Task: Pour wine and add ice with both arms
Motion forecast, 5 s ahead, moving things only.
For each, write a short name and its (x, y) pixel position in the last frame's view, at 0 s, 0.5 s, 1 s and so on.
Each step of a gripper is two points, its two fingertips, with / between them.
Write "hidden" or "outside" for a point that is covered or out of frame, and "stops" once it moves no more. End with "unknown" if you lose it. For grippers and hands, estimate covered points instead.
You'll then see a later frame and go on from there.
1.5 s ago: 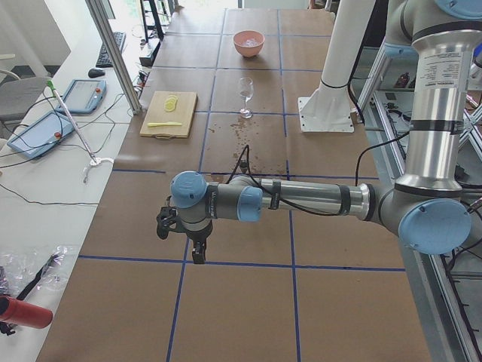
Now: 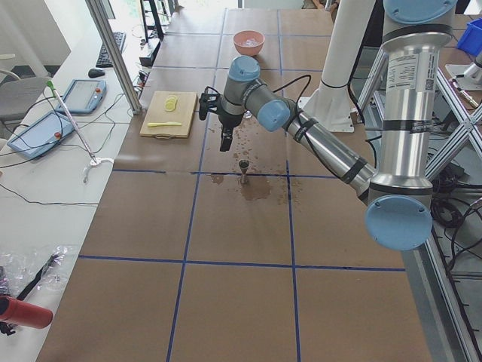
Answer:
robot's left gripper: (222, 152)/(224, 132) (243, 160)/(243, 140) (256, 166)/(253, 147) (258, 166)/(256, 148) (254, 176)/(253, 159) (248, 179)/(248, 163) (246, 181)/(245, 166) (244, 180)/(243, 166) (242, 179)/(242, 167) (241, 179)/(241, 169) (241, 178)/(240, 171)

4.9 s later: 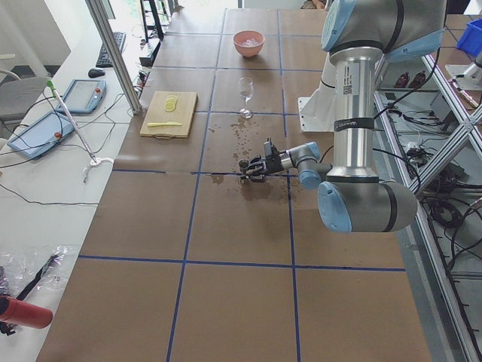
steel jigger: (244, 171) (239, 163) (234, 155) (229, 142) (225, 126) (223, 112) (222, 98) (225, 91) (228, 85) (234, 85) (238, 84)
robot's left gripper: (241, 178)/(240, 171) (239, 173)/(239, 170) (233, 165)/(233, 161) (224, 146)/(224, 142) (218, 131)/(219, 127) (216, 115)/(217, 112) (217, 101)/(219, 99) (220, 91)/(221, 89) (225, 89)/(227, 88) (230, 89)/(232, 88) (233, 89)/(235, 88)
robot's right gripper: (229, 1)/outside (229, 1)/outside (229, 1)/outside (230, 3)/outside (230, 5)/(232, 1) (229, 5)/(231, 2) (229, 7)/(232, 4) (231, 11)/(233, 8) stops

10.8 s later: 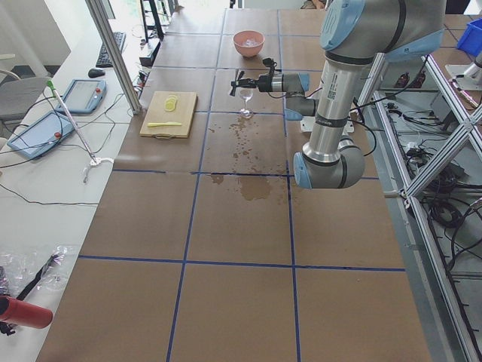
steel jigger: (236, 83) (233, 90) (229, 96) (226, 103) (226, 113) (226, 126) (225, 136) (224, 141) (222, 145) stops
robot's left gripper: (231, 85)/(232, 86) (229, 94)/(230, 93) (227, 98)/(228, 97) (221, 108)/(223, 106) (219, 120)/(221, 118) (221, 126)/(223, 123) (221, 144)/(223, 141) (217, 146)/(218, 143) (217, 148)/(218, 145) stops
robot's right gripper: (231, 11)/(234, 7) (231, 11)/(233, 7) (231, 11)/(233, 7) (231, 11)/(234, 7) (231, 12)/(234, 8) (232, 13)/(234, 9) (234, 20)/(236, 15) (242, 30)/(243, 25) (249, 37)/(249, 30) (250, 41)/(249, 34) (249, 44)/(250, 37)

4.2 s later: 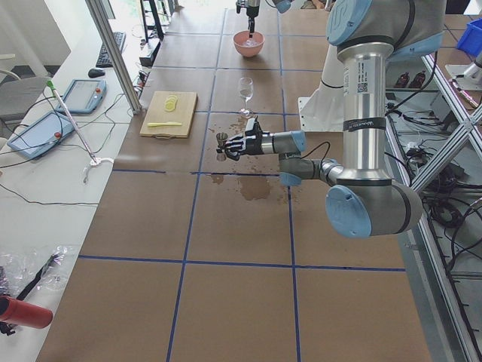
steel jigger: (221, 147) (221, 147) (221, 148) (221, 148) (221, 147) (221, 147) (223, 153) (226, 159) (228, 165) (232, 167) (235, 170)
clear ice cube: (249, 43) (249, 43) (249, 43) (249, 43) (249, 43) (248, 43) (247, 40) (246, 36) (246, 32) stops
robot's left gripper: (217, 151)/(218, 147) (217, 151)/(218, 148) (217, 151)/(218, 148) (217, 152)/(218, 149) (217, 152)/(218, 149) (217, 150)/(218, 147) (216, 153)/(217, 150) (217, 162)/(218, 159) (225, 168)/(226, 165) (231, 170)/(232, 166) (232, 173)/(233, 169)
robot's right gripper: (251, 40)/(250, 32) (249, 43)/(249, 36) (249, 45)/(250, 39) (249, 47)/(250, 42) (249, 47)/(250, 42) (249, 46)/(249, 44) (248, 42)/(248, 40) (247, 37)/(247, 36) (246, 35)/(246, 33) stops

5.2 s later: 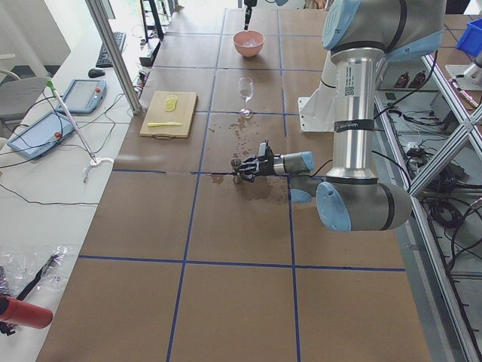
clear ice cube: (246, 30) (245, 30) (245, 30) (243, 30) (242, 29) (242, 37) (243, 50) (244, 64) (245, 71) stops
robot's left gripper: (232, 173)/(233, 169) (232, 174)/(234, 165) (235, 175)/(239, 160) (243, 177)/(248, 162) (256, 182)/(260, 168) (271, 181)/(276, 165) (282, 177)/(286, 160) (285, 176)/(288, 158) (287, 173)/(290, 155) (289, 166)/(291, 148) (281, 162)/(286, 144)
robot's right gripper: (246, 32)/(246, 31) (246, 32)/(246, 30) (245, 32)/(246, 30) (247, 31)/(247, 30) (242, 30)/(243, 29) (240, 34)/(240, 34) (238, 46)/(238, 46) (242, 65)/(242, 65) (245, 72)/(245, 72) stops

